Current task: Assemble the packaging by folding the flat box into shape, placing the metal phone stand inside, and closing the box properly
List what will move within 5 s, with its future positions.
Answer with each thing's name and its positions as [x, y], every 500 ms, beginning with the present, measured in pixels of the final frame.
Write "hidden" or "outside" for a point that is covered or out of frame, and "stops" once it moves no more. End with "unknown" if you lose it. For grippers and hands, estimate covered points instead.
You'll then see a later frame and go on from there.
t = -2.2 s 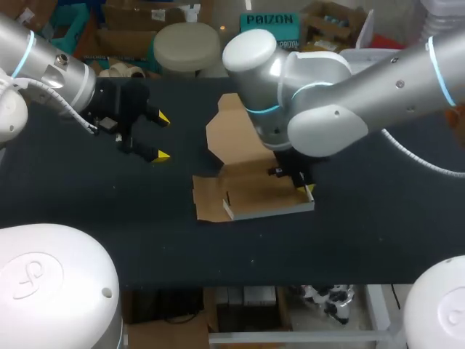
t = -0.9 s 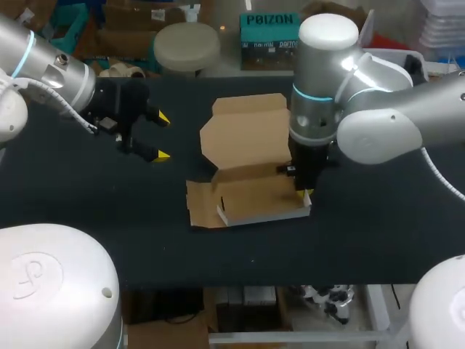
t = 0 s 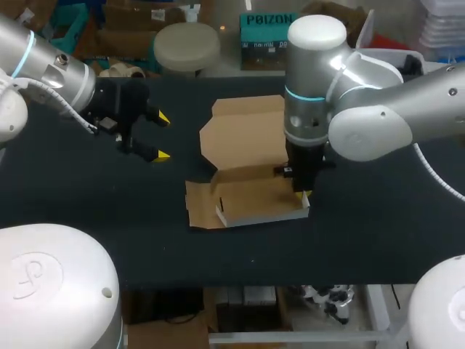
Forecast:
robot's left gripper: [162, 137] [161, 137] [163, 147] [168, 159] [163, 155] [173, 167] [181, 179] [181, 188] [187, 195] [191, 195] [201, 184]

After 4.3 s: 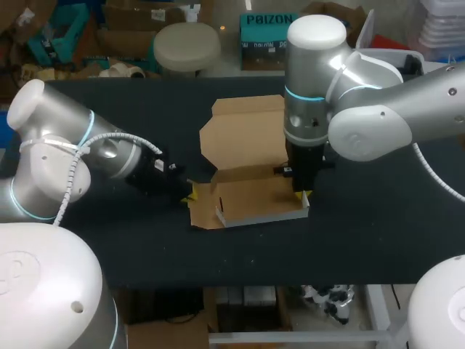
robot's left gripper: [190, 196] [197, 188] [206, 180] [215, 179] [221, 176] [208, 171] [183, 175] [168, 184] [163, 195] [169, 199] [174, 201]

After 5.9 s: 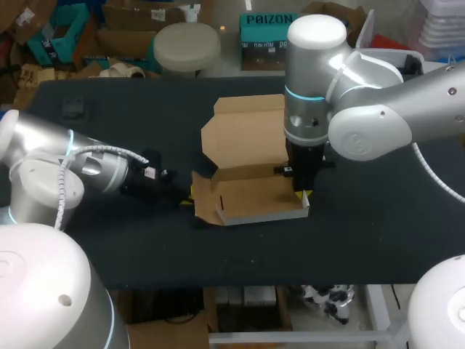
robot's left gripper: [191, 197] [199, 192] [204, 189] [210, 188] [214, 187] [220, 186] [221, 187] [223, 187] [224, 191] stops

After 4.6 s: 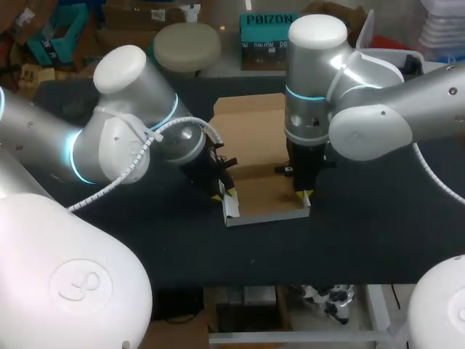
robot's left gripper: [224, 192] [223, 195] [222, 197] [222, 197] [221, 197] [220, 198] [220, 198] [220, 198] [219, 198] [213, 197] [210, 199]
robot's right gripper: [306, 193] [306, 193] [306, 193] [306, 193] [306, 193] [306, 192] [310, 177] [327, 170] [330, 165] [355, 163] [367, 170]

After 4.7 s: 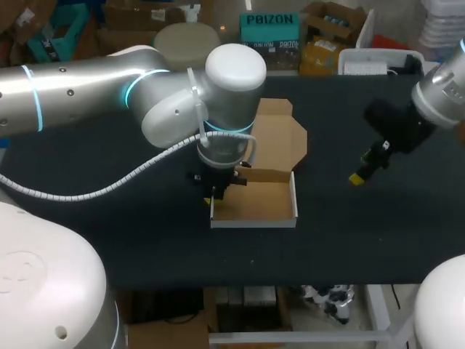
cardboard mailer box: [254, 163] [250, 163] [248, 162] [247, 161] [246, 159] [246, 160] [247, 161] [244, 163] [251, 169] [248, 171] [246, 167]
robot's right gripper: [363, 167] [370, 172] [383, 187] [387, 193] [387, 194] [384, 194] [383, 193] stops

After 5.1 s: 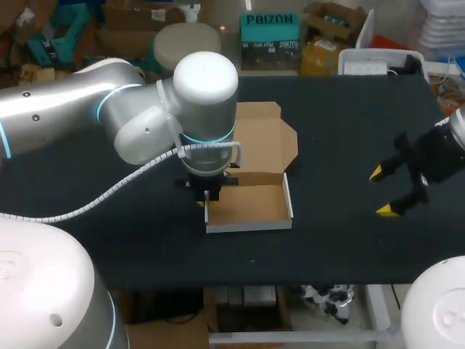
robot's left gripper: [205, 200] [208, 196] [203, 194] [188, 202] [169, 204] [150, 197] [139, 192] [129, 189] [128, 186] [126, 186] [117, 184]
robot's right gripper: [380, 192] [382, 192] [389, 192] [392, 191] [402, 184] [414, 171] [423, 174] [424, 168] stops

